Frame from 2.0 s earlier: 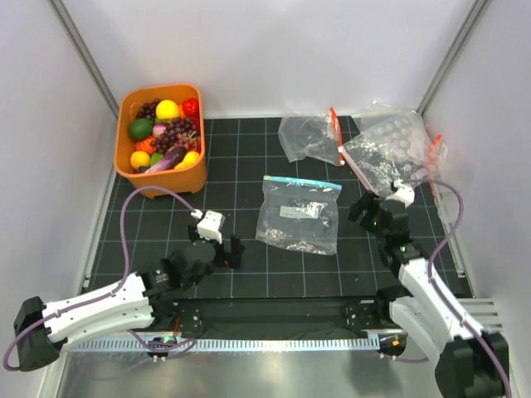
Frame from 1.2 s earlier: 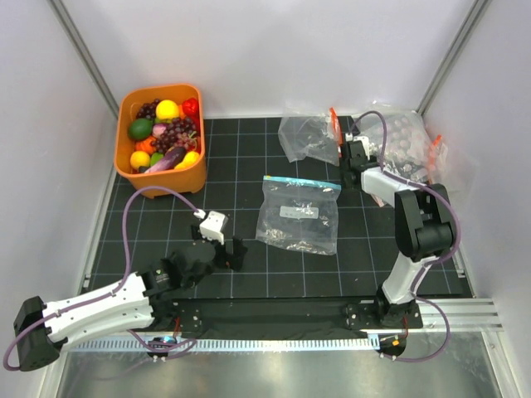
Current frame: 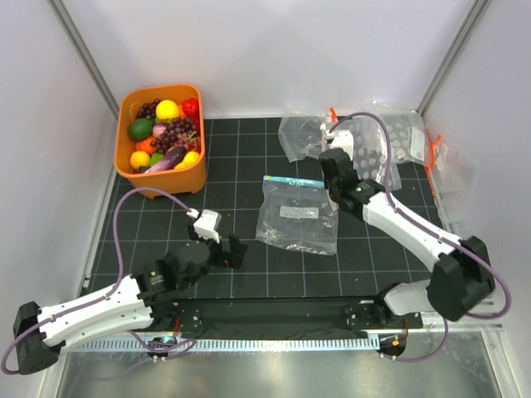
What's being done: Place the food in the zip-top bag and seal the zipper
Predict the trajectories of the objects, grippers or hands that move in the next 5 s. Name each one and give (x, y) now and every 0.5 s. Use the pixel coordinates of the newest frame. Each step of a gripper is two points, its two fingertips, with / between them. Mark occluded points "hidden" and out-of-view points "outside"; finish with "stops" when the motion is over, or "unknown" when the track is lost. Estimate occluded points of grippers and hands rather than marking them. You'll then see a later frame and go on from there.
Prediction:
white-dotted clear bag with pink zipper: (362, 161) (319, 198) (305, 212) (305, 216) (305, 217) (303, 217) (300, 214) (281, 204) (243, 205) (233, 213) (276, 213)
clear bag with blue zipper: (299, 215) (299, 215) (299, 215) (299, 215) (299, 215) (299, 215) (298, 215) (296, 216) (295, 215) (295, 215) (319, 204)
robot's left gripper: (219, 236)/(246, 244) (242, 220)/(268, 228) (254, 217)/(281, 226) (270, 217)/(270, 217) (272, 217)/(272, 217) (273, 218)/(273, 218) (272, 218)/(272, 218) (253, 212)/(253, 212) (210, 201)/(210, 201) (209, 215)/(209, 215) (250, 223)/(250, 223)
robot's right gripper: (337, 173)/(338, 173) (303, 208)/(305, 207) (290, 225)/(291, 225) (288, 229)/(289, 228) (288, 222)/(299, 219) (279, 227)/(294, 222) (287, 223)/(290, 222) (284, 194)/(286, 193) (239, 192)/(240, 191) (243, 214)/(245, 213) (292, 206)/(293, 206)

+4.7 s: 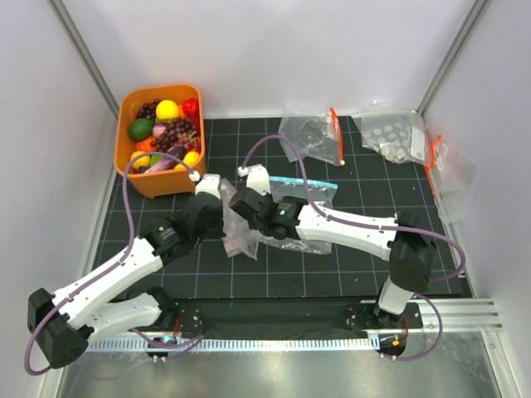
white-dotted clear bag with pink zipper: (239, 219) (309, 207) (311, 211) (301, 207) (300, 208) (297, 205) (296, 203) (297, 202) stops
clear bag with blue zipper: (295, 215) (341, 193) (367, 193) stops
robot's left gripper: (222, 222)/(222, 222) (286, 224)/(286, 224) (277, 211)/(277, 211) (239, 214)/(257, 213) (247, 211)/(266, 209) (259, 206)/(259, 206) (256, 205)/(256, 205) (246, 211)/(261, 209) (210, 201)/(237, 197) (164, 154)/(193, 143) (154, 165)/(182, 162)
robot's right gripper: (257, 213)/(258, 213) (327, 195)/(329, 195) (310, 198)/(312, 198) (284, 196)/(285, 196) (277, 199)/(278, 198) (284, 196)/(290, 195) (294, 194)/(297, 193) (299, 192)/(301, 191) stops

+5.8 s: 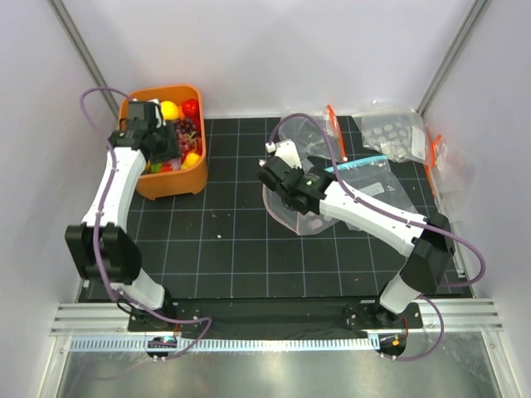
white-dotted clear bag with pink zipper: (301, 199) (301, 199) (306, 198) (335, 192) (351, 190) (350, 191) (324, 198) (308, 200) (307, 203) stops
purple eggplant: (171, 156) hidden hidden (291, 182) (292, 183) (285, 190) (265, 193) (272, 211) (284, 213) hidden hidden
robot's left gripper: (170, 159)/(181, 155) (217, 173)/(224, 172) (221, 189)/(245, 186) (244, 193)/(268, 191) (279, 186)/(304, 184) (282, 191)/(293, 190) (258, 200)/(271, 199) (270, 215)/(280, 215) (276, 220)/(287, 219) (270, 209)/(293, 207) (226, 189)/(251, 185)
robot's right gripper: (296, 192)/(298, 192) (294, 190)/(295, 190) (297, 190)/(299, 190) (349, 178)/(351, 178) (352, 187)/(354, 187) (354, 187)/(356, 187) (327, 193)/(329, 193) (301, 195)/(302, 194) (296, 196)/(297, 196) (302, 202)/(303, 201) (305, 197)/(306, 197)

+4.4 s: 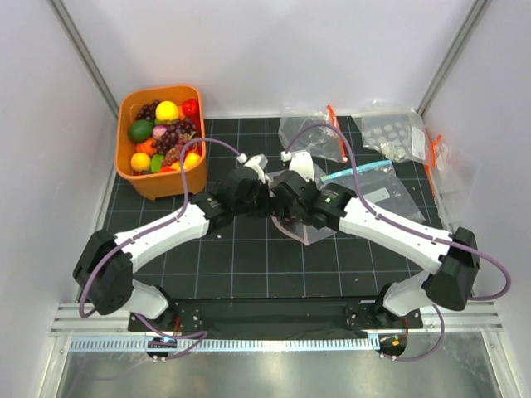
purple eggplant: (292, 212) hidden hidden hidden hidden hidden hidden (304, 202) (300, 207) (302, 211) (309, 215)
bunch of red grapes: (179, 150) (179, 150) (179, 150) (179, 150) (179, 152) (174, 155) (175, 153) (206, 160) (256, 184) (279, 200) (285, 217)
robot's left gripper: (271, 210)/(294, 208) (246, 198)/(271, 196) (166, 153)/(191, 140) (174, 142)/(192, 132) (180, 142)/(195, 136) (178, 148)/(178, 148) (169, 136)/(170, 136) (202, 139)/(203, 138) (256, 166)/(256, 166) (282, 183)/(283, 183) (288, 205)/(288, 205)
robot's right gripper: (300, 201)/(302, 201) (305, 197)/(307, 197) (305, 198)/(306, 198) (306, 196)/(308, 196) (306, 197)/(308, 197) (306, 197)/(307, 197) (305, 195)/(307, 195) (301, 190)/(302, 190) (291, 194)/(293, 194) (292, 193)/(294, 193) (297, 195)/(299, 195)

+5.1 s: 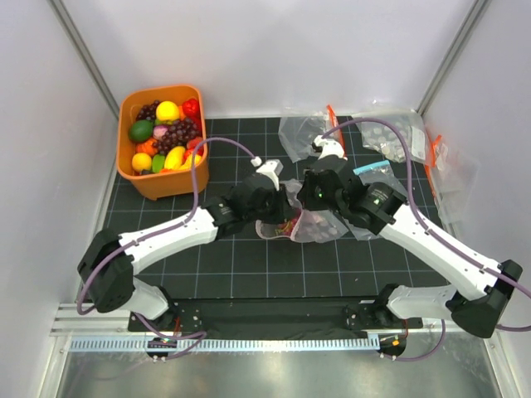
purple eggplant: (311, 216) (320, 218) (325, 218) stops
bunch of red grapes: (287, 222) (299, 223) (306, 225) stops
dark green avocado: (141, 131) (141, 131) (141, 131) (141, 131) hidden hidden hidden hidden hidden (144, 121) (149, 123)
orange plastic bin of produce: (163, 142) (163, 142) (163, 142) (163, 142) (163, 142) (162, 142) (162, 142) (157, 140) (152, 139) stops
robot's left gripper: (289, 213)/(294, 213) (274, 205)/(302, 209) (252, 197)/(282, 203) (205, 183)/(236, 180) (152, 162)/(180, 147) (142, 148)/(164, 130) (137, 148)/(151, 127) (133, 135)/(143, 113) (139, 130)/(145, 112) (141, 133)/(146, 115) (145, 132)/(149, 117)

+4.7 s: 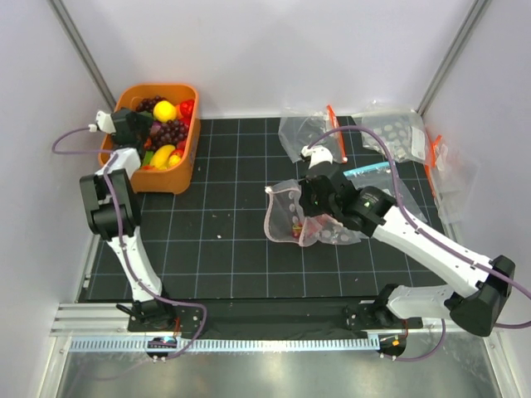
dark green avocado: (144, 121) (150, 128) (148, 145) (147, 147) (147, 148) (145, 150) hidden (234, 155) (269, 185) hidden hidden
robot's left gripper: (142, 135)/(148, 117) (148, 131)/(151, 123) (146, 136)/(154, 112) (133, 148)/(148, 126) (138, 156)/(156, 137) (150, 156)/(161, 144) (157, 131)/(168, 115) (219, 161)/(232, 150) (274, 207)/(290, 204) (282, 221)/(299, 219) (285, 224)/(311, 225)
robot's right gripper: (302, 201)/(303, 201) (298, 204)/(300, 203) (297, 204)/(298, 204) (295, 203)/(296, 203) (294, 203)/(295, 203) (295, 202)/(297, 202) (295, 202)/(297, 202) (296, 200)/(297, 199) (302, 198)/(303, 198) (308, 197)/(309, 197) (311, 196)/(313, 196)

